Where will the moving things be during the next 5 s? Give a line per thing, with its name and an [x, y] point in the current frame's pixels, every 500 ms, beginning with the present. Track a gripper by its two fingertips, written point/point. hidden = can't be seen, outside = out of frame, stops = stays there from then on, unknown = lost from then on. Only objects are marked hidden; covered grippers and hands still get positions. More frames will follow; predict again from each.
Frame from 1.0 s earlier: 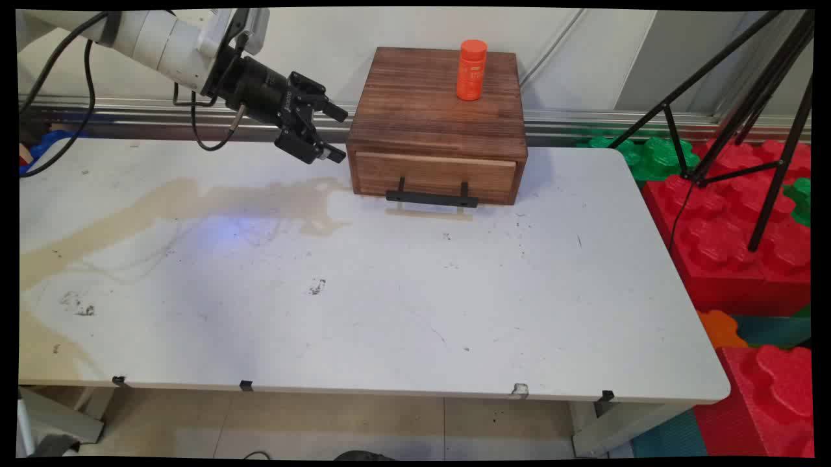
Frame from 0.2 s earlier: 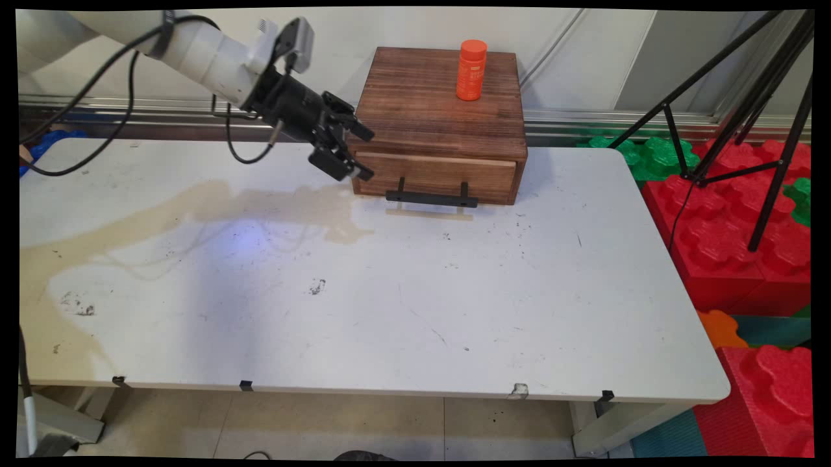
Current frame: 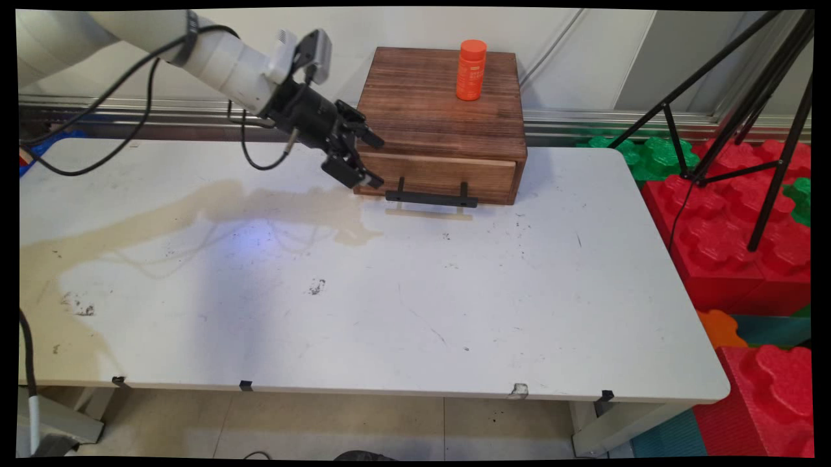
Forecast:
wooden drawer with black handle: [439, 131] [439, 131] [439, 131] [439, 131] [439, 131] [439, 131] [439, 135] [439, 141] [439, 148] [438, 155] [438, 161]
black two-finger gripper: [383, 144]/[382, 183] [399, 158]/[397, 198] [410, 171]/[408, 211] [417, 179]/[414, 219] [423, 187]/[419, 227] [428, 194]/[424, 233] [430, 200]/[426, 240] [430, 206]/[424, 247] [427, 214]/[422, 257] [426, 222]/[419, 266] [428, 230]/[421, 275]

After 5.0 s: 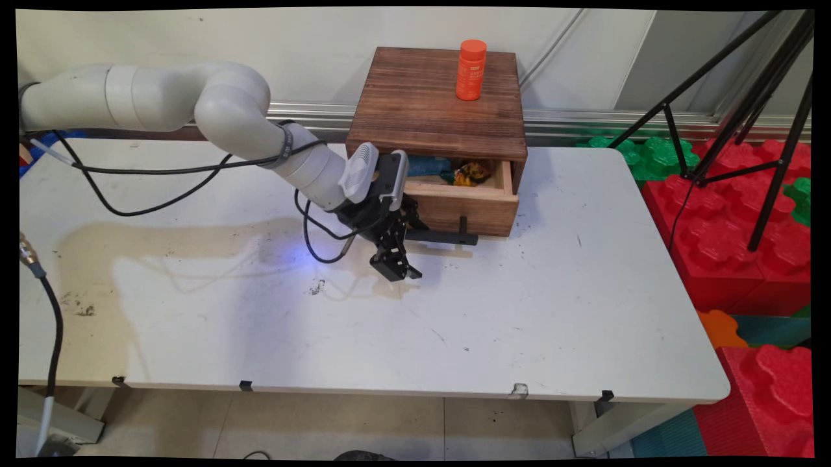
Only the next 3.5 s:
wooden drawer with black handle: [438, 161] [438, 168] [438, 177] [437, 188] [436, 200] [436, 211] [435, 219] [435, 224]
black two-finger gripper: [428, 230]/[421, 275] [428, 241]/[421, 287] [428, 250]/[420, 299] [427, 265]/[417, 316] [426, 280]/[415, 333] [426, 293]/[414, 347] [426, 304]/[414, 360] [426, 313]/[413, 368]

